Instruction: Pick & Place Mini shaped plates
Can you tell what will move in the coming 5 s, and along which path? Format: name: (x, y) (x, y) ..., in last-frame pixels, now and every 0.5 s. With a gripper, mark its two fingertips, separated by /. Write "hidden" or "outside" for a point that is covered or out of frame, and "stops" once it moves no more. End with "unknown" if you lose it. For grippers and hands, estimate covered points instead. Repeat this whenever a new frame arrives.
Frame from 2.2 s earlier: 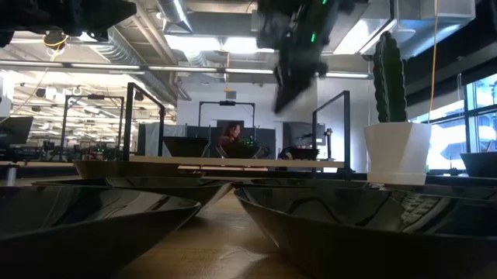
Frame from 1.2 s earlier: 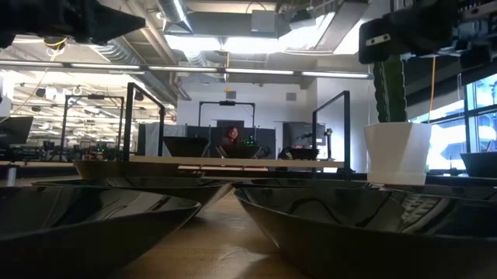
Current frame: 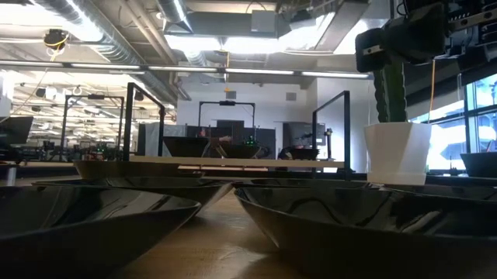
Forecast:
black square mini plate: (127, 174) (127, 174) (127, 174) (127, 174) (127, 174) (127, 174) (127, 174) (127, 174) (127, 174) (127, 174) (135, 146)
robot's left gripper: outside (146, 76)/(125, 82) (140, 57)/(109, 55) (134, 92)/(105, 94) (117, 123)/(89, 127) (113, 146)/(83, 153) (110, 156)/(79, 165) (111, 155)/(81, 165) (112, 163)/(84, 170) (104, 169)/(76, 176) (92, 172)/(88, 173)
robot's right gripper: (377, 33)/(377, 33) (380, 41)/(379, 41) (375, 45)/(374, 45) stops

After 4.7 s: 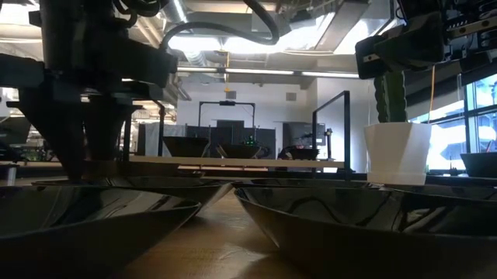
black square mini plate: (128, 174) (139, 128) (171, 45) (179, 66) (187, 88) (192, 114) (188, 133) (186, 144) stops
robot's left gripper: (101, 170)/(80, 175) (88, 165)/(88, 165) (148, 39)/(148, 39) (187, 24)/(187, 24) (194, 67)/(194, 67) (190, 112)/(190, 112) (185, 132)/(185, 132) (184, 139)/(184, 140) (185, 84)/(182, 89) outside (138, 44)/(138, 44)

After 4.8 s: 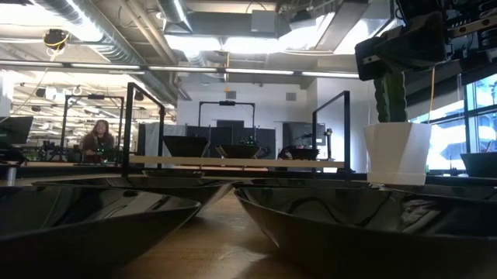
robot's left gripper: outside (156, 26)/(156, 26) (151, 29)/(151, 29) (134, 52)/(134, 52) (136, 46)/(136, 46) (136, 45)/(136, 45) (136, 45)/(136, 45) (136, 47)/(136, 46) (136, 47)/(136, 47) (136, 53)/(135, 53) (136, 54)/(136, 54)
robot's right gripper: (377, 46)/(375, 47) (376, 42)/(373, 43) (378, 49)/(375, 49) (371, 29)/(368, 30) (354, 51)/(352, 52) (340, 72)/(340, 72) (338, 69)/(337, 69) (323, 110)/(320, 110) (311, 140)/(296, 143) (308, 183)/(290, 183) (308, 191)/(291, 190)

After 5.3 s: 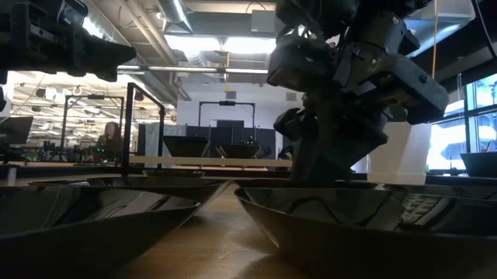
black oval mini plate: (304, 195) (301, 176) (266, 131) (242, 89) (242, 124) (241, 137) (240, 140) (239, 143) (241, 138) (241, 136) (238, 144)
robot's left gripper: (136, 54)/(135, 54) (136, 54)/(136, 54) (136, 55)/(135, 55) (139, 58)/(138, 58) (142, 61)/(141, 61) stops
robot's right gripper: (306, 194)/(293, 193) (291, 182)/(291, 182) (250, 115)/(250, 115) (232, 71)/(232, 71) (234, 113)/(234, 113) (233, 132)/(232, 131) (237, 134)/(235, 132) (237, 134)/(236, 133) (239, 128)/(239, 128) (242, 130)/(242, 130) (241, 134)/(242, 134)

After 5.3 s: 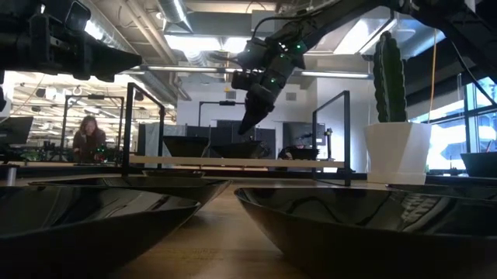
black oval mini plate: (236, 149) (235, 149) (235, 150) (235, 150) (235, 150) (235, 150) (235, 150) (238, 150) (248, 150) stops
black oval mini plate: (236, 152) (236, 152) (235, 152) (235, 152) (235, 152) (235, 152) (235, 152) (238, 152) (248, 152) stops
robot's right gripper: (239, 133)/(239, 133) (237, 144)/(238, 144) (235, 84)/(235, 85) (246, 119)/(242, 120) (242, 138)/(237, 136) (240, 141)/(237, 139) (243, 157)/(240, 154) (248, 158)/(247, 158) (257, 163)/(256, 162) (252, 157)/(249, 156) (249, 152)/(246, 151)

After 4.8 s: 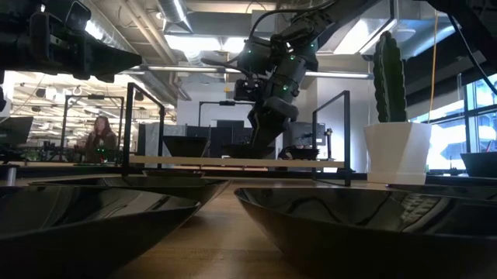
glossy black mini plate: (454, 201) (454, 201) (454, 201) (454, 201) (454, 201) (454, 201) (454, 201) (454, 201) (448, 200) (436, 199) (429, 198)
robot's right gripper: (251, 156)/(248, 154) (247, 134)/(244, 132) (263, 40)/(260, 44) outside outside (412, 46)/(411, 46) (443, 131)/(442, 131) (492, 182)/(490, 182) (454, 209)/(451, 209) (390, 192)/(388, 191) (414, 158)/(400, 158)

